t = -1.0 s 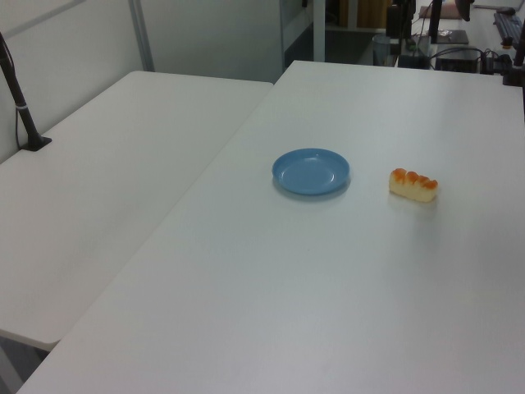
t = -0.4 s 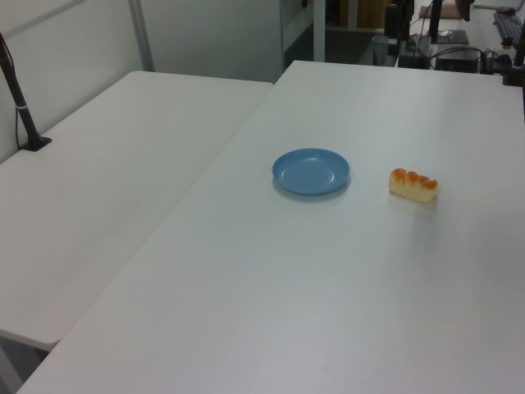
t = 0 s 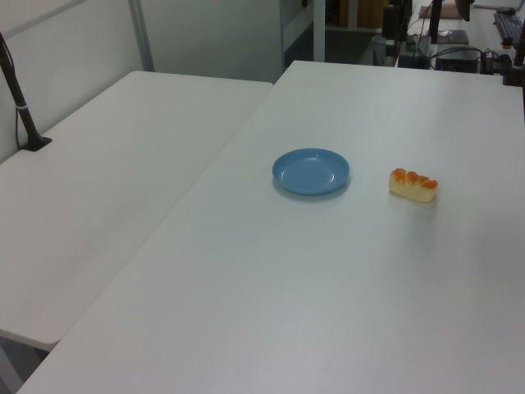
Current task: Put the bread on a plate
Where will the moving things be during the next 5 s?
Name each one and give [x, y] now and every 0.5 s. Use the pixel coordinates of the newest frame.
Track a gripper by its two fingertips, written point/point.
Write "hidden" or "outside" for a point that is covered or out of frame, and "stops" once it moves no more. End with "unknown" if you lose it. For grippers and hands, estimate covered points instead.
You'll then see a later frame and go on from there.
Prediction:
toy bread loaf: [413, 185] [413, 185] [413, 185] [413, 185] [413, 185] [413, 185] [409, 185] [374, 148] [330, 146] [315, 162] [312, 167]
gripper: [402, 42]/[392, 56] [400, 46]/[390, 61] [399, 51]/[389, 66] [397, 92]/[388, 108] [411, 144]/[406, 164] [419, 170]/[413, 192] [413, 187]/[409, 202] [375, 152]/[372, 158] [328, 147]/[323, 153] [319, 161]/[309, 175] [317, 135]/[302, 153]

